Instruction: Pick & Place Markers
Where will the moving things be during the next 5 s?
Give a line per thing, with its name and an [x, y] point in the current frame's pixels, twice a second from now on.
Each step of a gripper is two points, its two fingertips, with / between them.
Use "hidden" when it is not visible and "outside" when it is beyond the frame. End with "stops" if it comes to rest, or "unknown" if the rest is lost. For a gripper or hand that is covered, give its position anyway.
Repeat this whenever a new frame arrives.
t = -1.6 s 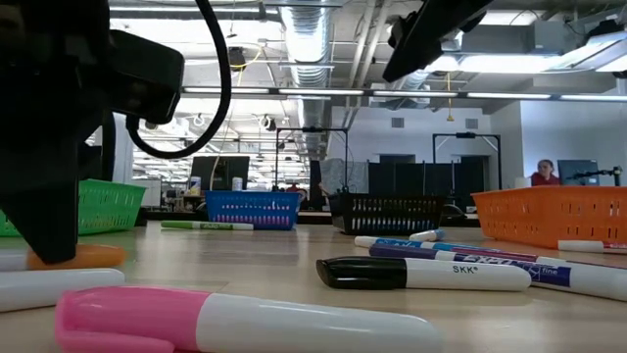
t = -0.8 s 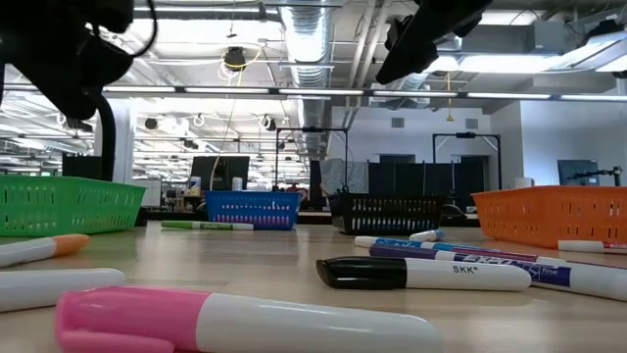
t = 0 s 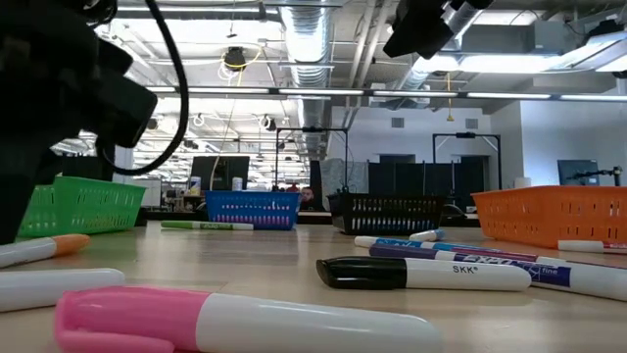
white marker with orange cap: [34, 250] [34, 250] [34, 249] [34, 245] [42, 228] [54, 203] [66, 179] hidden hidden hidden hidden
robot's left gripper: outside [78, 222]/[90, 206] [58, 244]/[71, 232] [57, 260]/[62, 256] [94, 215]/[95, 212] [126, 104]/[126, 103] [79, 165]/[80, 164] [112, 130]/[118, 123] outside [129, 52]/[117, 20] [28, 137]/outside
robot's right gripper: [417, 9]/[388, 54] [413, 15]/[385, 57] [412, 16]/[385, 58] [413, 16]/[385, 58] [413, 16]/[385, 58] [412, 16]/[385, 57] [408, 11]/[381, 53] [395, 21]/[373, 60] stops

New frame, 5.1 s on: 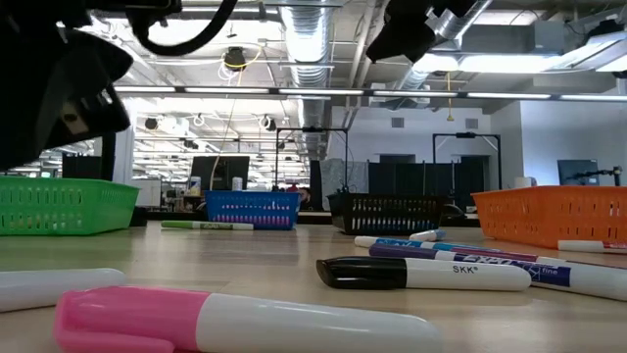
white marker with yellow cap: [49, 288] [49, 288] [51, 285] [85, 137] [85, 135] [77, 171] hidden hidden hidden hidden hidden
robot's left gripper: [13, 155]/outside outside outside [85, 135]/[80, 132] [69, 140]/[71, 140] [78, 177]/[81, 177] [82, 192]/[86, 193] [116, 156]/[120, 154] [137, 127]/[139, 122] [148, 119]/[148, 114] [174, 103]/[175, 98]
robot's right gripper: [392, 15]/[370, 55] outside/[348, 11] outside/[340, 23] outside/[344, 16] outside/[344, 17] outside/[339, 28] outside/[335, 35] [267, 80]/[277, 100] [358, 151]/[363, 157] [419, 188]/[405, 187] [432, 227]/[420, 221]

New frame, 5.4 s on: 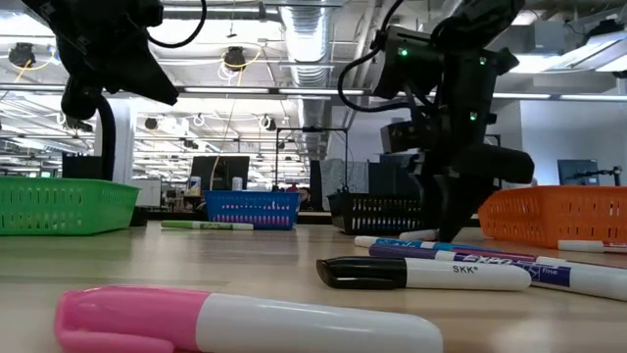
white marker with light blue cap: [425, 236] [405, 232] [361, 66] [325, 145] [302, 229] [299, 229] [299, 229] [298, 196] [291, 69] [282, 53] [271, 9]
robot's left gripper: [176, 102]/[177, 97] [179, 98]/[180, 93] [188, 85]/[189, 78] [226, 36]/[221, 26] [239, 48]/[235, 38] [243, 55]/[240, 46] [242, 58]/[239, 49] [242, 58]/[239, 50] [238, 49]/[235, 39] [233, 41]/[228, 29] [245, 24]/[240, 12]
robot's right gripper: [441, 246]/[427, 238] [417, 238]/[417, 237] [334, 82]/[335, 82] [326, 64]/[328, 66] [313, 111]/[315, 113] [305, 185]/[308, 181] [301, 231]/[302, 224] [300, 234]/[300, 233] [286, 75]/[287, 77] [278, 43]/[279, 46] [263, 9]/[264, 14]

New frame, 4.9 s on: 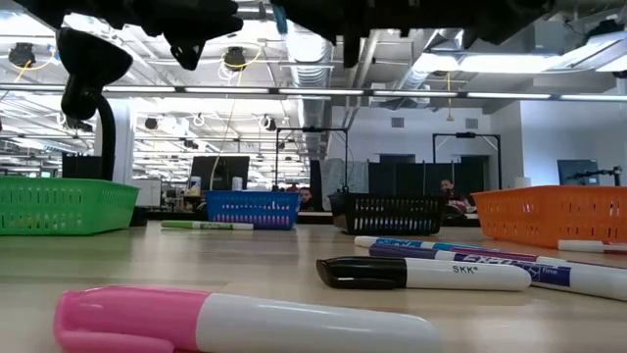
white marker with light blue cap: [277, 8] [244, 12] [243, 22] [243, 26] [235, 26] [219, 37] [198, 62] [123, 112] [67, 177] hidden hidden
robot's left gripper: [241, 24]/[236, 11] [244, 13]/outside [242, 15]/[235, 1] [243, 9]/outside [246, 7]/outside [246, 7]/[245, 3] [232, 45]/[231, 42] [150, 109]/[149, 106] [84, 181]/[84, 179] [92, 192]/[93, 190] [155, 126]/[154, 117]
robot's right gripper: outside/[271, 6] [236, 9]/[239, 16] [236, 17]/[239, 23] [237, 32]/[239, 37] [221, 22]/[224, 28] [217, 22]/[222, 29] [233, 55]/[249, 71] [241, 62]/[258, 78] [241, 62]/[258, 78] [241, 62]/[258, 78] [233, 42]/[246, 64]

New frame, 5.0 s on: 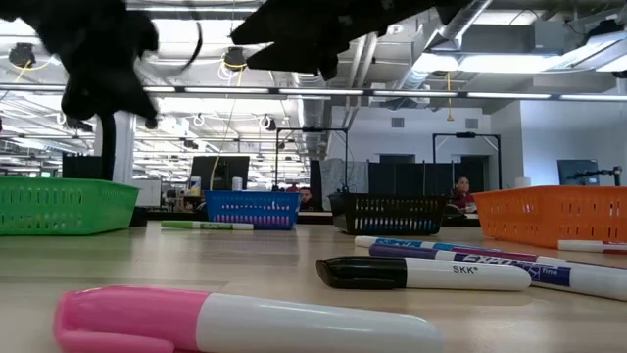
red marker: [600, 247] [600, 247] [600, 247] [600, 247] [600, 247] [600, 247] [601, 246] [589, 225] [557, 171] [534, 154] [529, 176]
robot's left gripper: [155, 126]/[154, 117] [196, 62]/[191, 50] [222, 51]/[222, 41] [225, 61]/[225, 52] [227, 67]/[227, 59] stops
robot's right gripper: [233, 42]/[246, 64] [394, 146]/[399, 156] [552, 109]/[554, 105] [585, 86]/[581, 89] outside outside outside outside [560, 157]/[563, 157] [546, 165]/[552, 165] [538, 195]/[547, 192]

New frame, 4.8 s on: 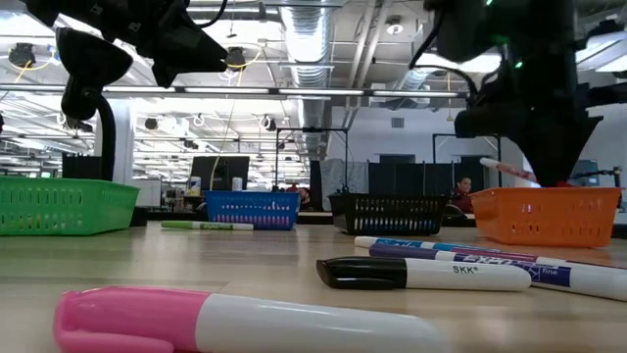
dark green marker: hidden hidden hidden hidden hidden hidden [594, 131] [570, 148] [530, 176] hidden hidden
robot's right gripper: [549, 189]/[556, 187] [536, 197]/[550, 192] [595, 129]/[594, 135] outside outside outside outside [532, 124]/[537, 123] [510, 180]/[514, 179] [520, 190]/[526, 189] [461, 173]/[466, 175]

